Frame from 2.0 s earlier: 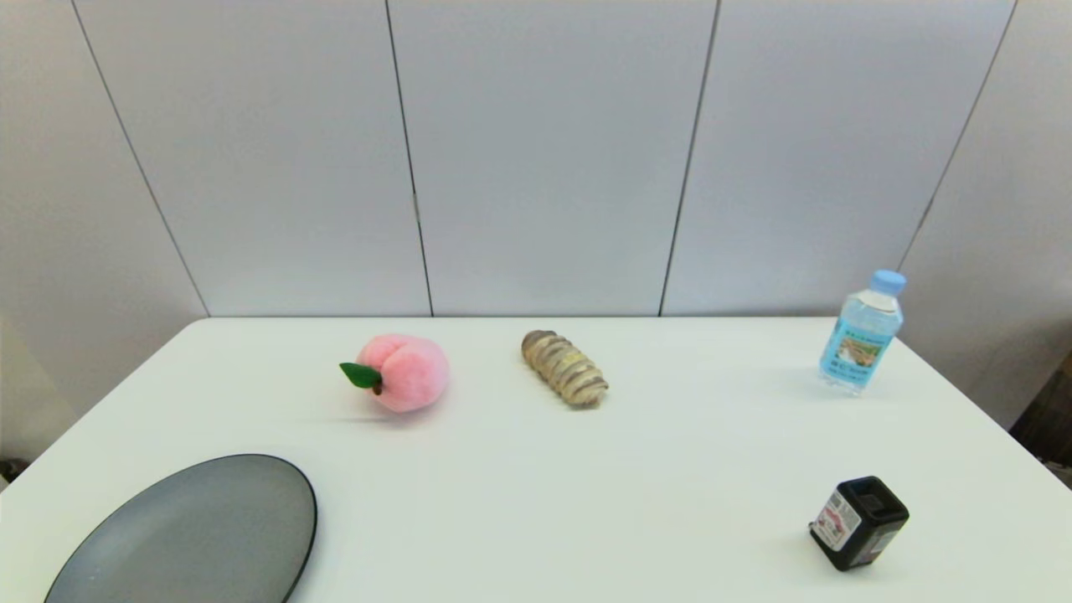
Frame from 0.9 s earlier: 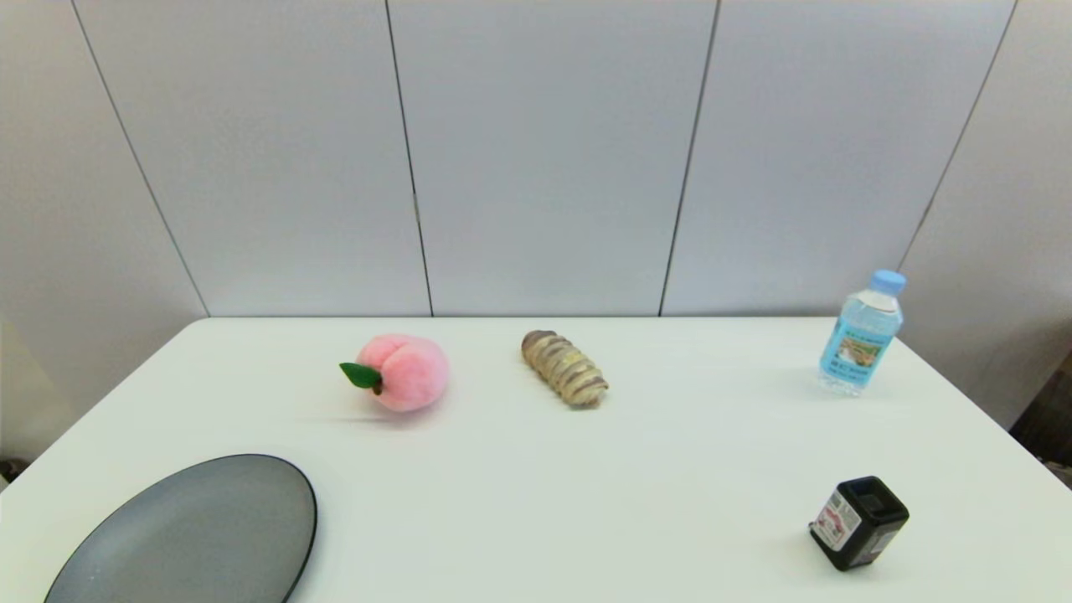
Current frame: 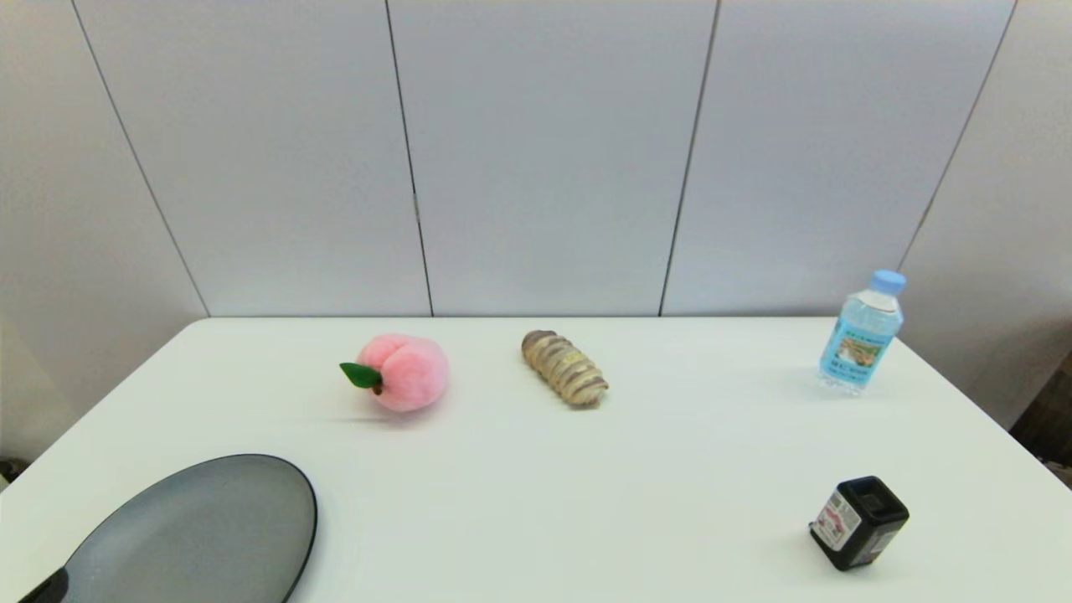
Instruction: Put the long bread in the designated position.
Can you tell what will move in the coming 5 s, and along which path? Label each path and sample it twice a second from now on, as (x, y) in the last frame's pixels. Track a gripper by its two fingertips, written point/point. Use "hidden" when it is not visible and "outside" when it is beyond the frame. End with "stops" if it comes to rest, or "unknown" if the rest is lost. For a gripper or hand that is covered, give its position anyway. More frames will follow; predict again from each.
robot's left gripper: outside/(62, 564) (148, 333)/(230, 397) (356, 288)/(406, 351) (442, 276)/(489, 333) (514, 315)/(578, 344) (503, 325)/(574, 318) (498, 354)/(566, 332) (524, 359)/(593, 338) (536, 364)/(604, 347) (539, 367)/(608, 356) (539, 370)/(608, 360)

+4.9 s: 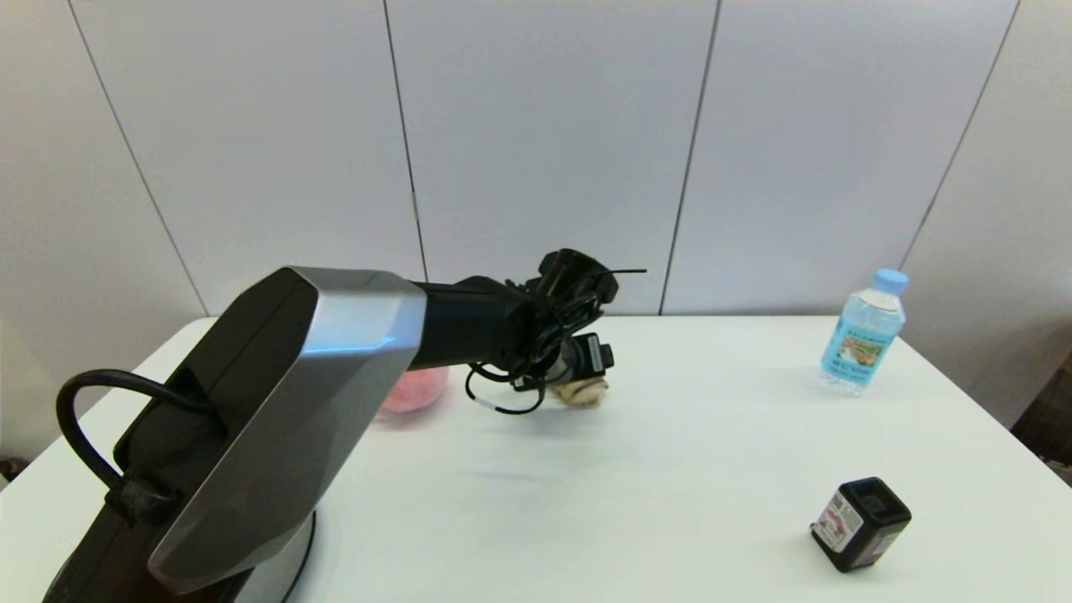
striped long bread: (565, 368) (565, 368) (565, 368) (565, 368) (565, 368) (565, 368) (565, 368) (565, 368) (565, 368) (563, 367) (544, 348)
robot's left gripper: (539, 369)/(608, 359) (539, 368)/(608, 362) (543, 362)/(611, 356) (537, 364)/(604, 362) (537, 365)/(604, 364) (535, 363)/(602, 363) (534, 363)/(601, 362) (535, 361)/(602, 361) (535, 360)/(601, 360) (549, 359)/(585, 359) (561, 356)/(569, 356)

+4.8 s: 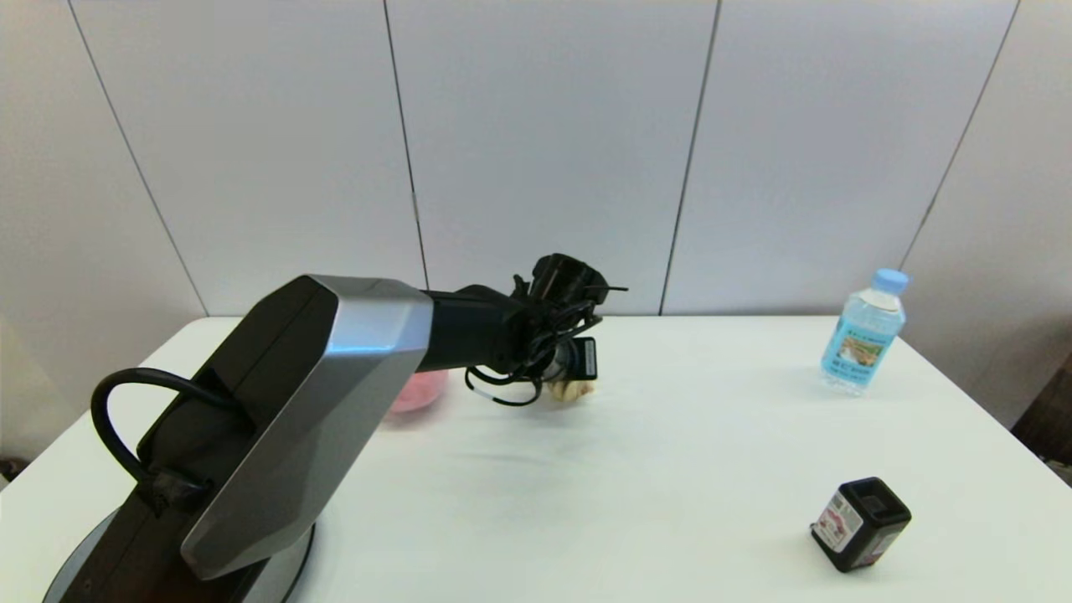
striped long bread: (561, 365) (518, 322) (461, 282) (359, 268) (270, 291) (285, 331) (309, 348) (320, 360) (320, 360) (321, 360) (325, 369)
robot's left gripper: (562, 359)/(571, 359) (543, 333)/(551, 333) (469, 266)/(478, 267) (346, 254)/(355, 257) (264, 287)/(271, 292) (287, 331)/(293, 336) (322, 350)/(326, 355) (324, 358)/(328, 362) (323, 357)/(328, 362) (323, 356)/(327, 361) (316, 353)/(333, 371)

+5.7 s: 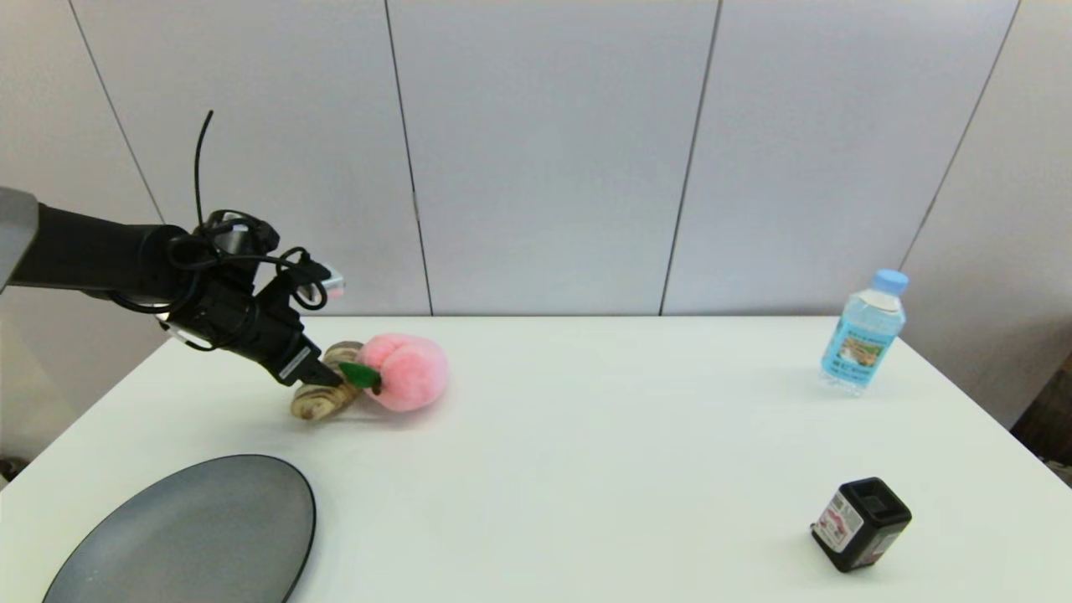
robot's left gripper: (307, 344)/(339, 378) (288, 330)/(329, 367) (215, 284)/(274, 322) (110, 274)/(199, 313) outside/(85, 375) outside outside/(8, 601) outside outside outside outside

